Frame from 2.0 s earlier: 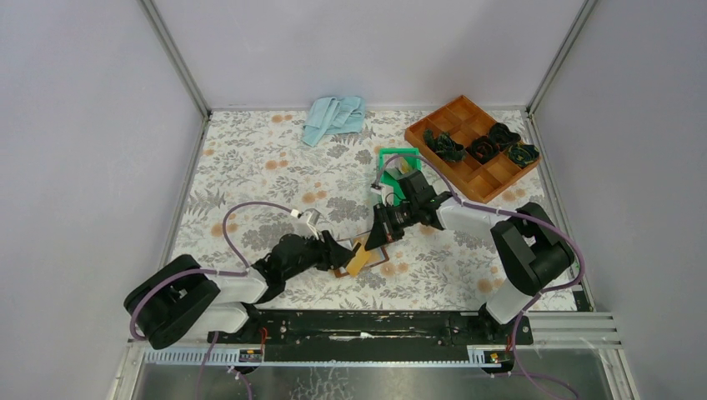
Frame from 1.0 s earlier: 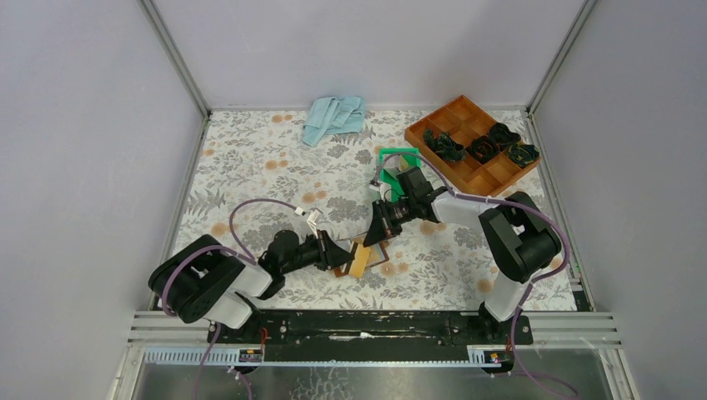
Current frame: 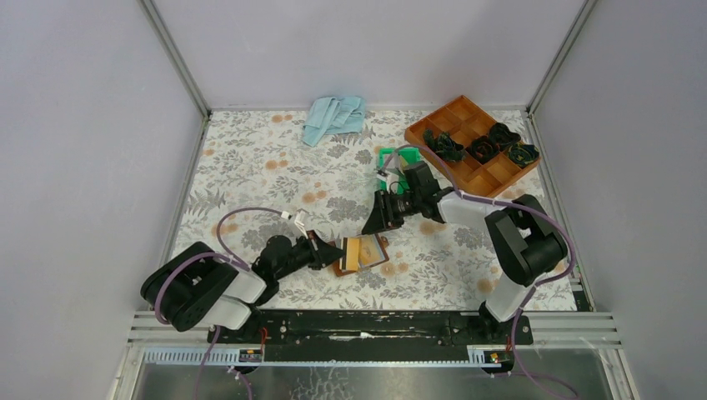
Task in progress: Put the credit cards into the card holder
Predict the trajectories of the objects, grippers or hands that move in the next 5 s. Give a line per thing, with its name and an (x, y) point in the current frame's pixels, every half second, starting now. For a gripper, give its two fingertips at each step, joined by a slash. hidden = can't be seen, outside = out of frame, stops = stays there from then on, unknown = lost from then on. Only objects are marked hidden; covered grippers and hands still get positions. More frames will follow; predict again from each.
gold card with black stripe: (350, 254) (350, 251) (352, 247) (350, 244) (350, 243) (353, 244) (359, 243) stops
robot's left gripper: (345, 248)/(345, 248) (345, 245)/(345, 245) (346, 239)/(346, 239) (345, 239)/(345, 239) (342, 238)/(344, 237) (342, 237)/(345, 236) (342, 234)/(344, 233) (334, 245)/(337, 244) (331, 260)/(335, 259) (334, 246)/(339, 245) (347, 253)/(349, 252)
robot's right gripper: (363, 232)/(367, 232) (358, 248)/(363, 248) (357, 247)/(362, 247) (353, 247)/(355, 247) (353, 245)/(353, 245) (358, 247)/(358, 247) (364, 246)/(364, 246) stops

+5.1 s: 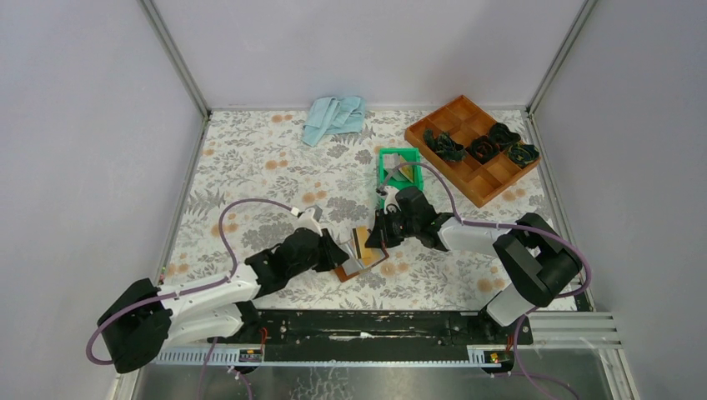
gold card with black stripe: (363, 243) (363, 243) (363, 244) (364, 244) (364, 244) (366, 243) (369, 245) (371, 246) (372, 249) stops
robot's left gripper: (346, 255)/(348, 255) (340, 262)/(342, 262) (340, 264)/(341, 264) (337, 265)/(337, 265) (340, 258)/(340, 258) stops

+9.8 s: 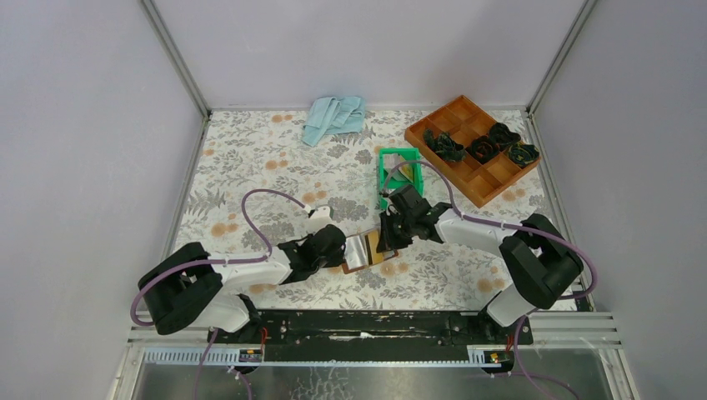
gold card with black stripe: (374, 248) (373, 249) (370, 252) (370, 251) (370, 250) (369, 248) (368, 245) (373, 238) (392, 224) (398, 231) (398, 230)
robot's right gripper: (378, 250)/(378, 250) (376, 253)/(376, 253) (375, 254)/(375, 254) (375, 254)/(375, 254) (375, 252)/(375, 252) (375, 250)/(375, 250) (369, 248)/(369, 248) (373, 241)/(373, 241) (394, 226)/(394, 226) (401, 233)/(401, 233) (400, 231)/(400, 231)

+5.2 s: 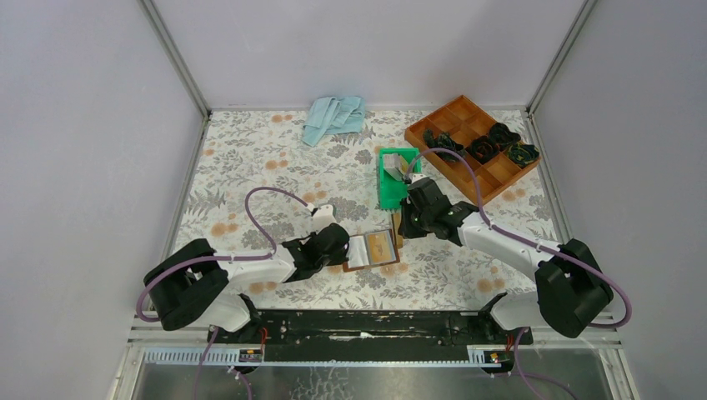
gold card with black stripe: (398, 230) (397, 231) (396, 233) (395, 233) (392, 232) (387, 231) (382, 232) (374, 238) (372, 239) (372, 243) (369, 248)
robot's right gripper: (400, 231)/(400, 231) (398, 233)/(398, 233) (397, 236)/(397, 236) (397, 236)/(397, 236) (393, 235)/(393, 235) (388, 233)/(388, 233) (383, 237)/(383, 237) (376, 241)/(376, 241) (374, 242)/(374, 242) (374, 243)/(374, 243) (371, 251)/(371, 251)

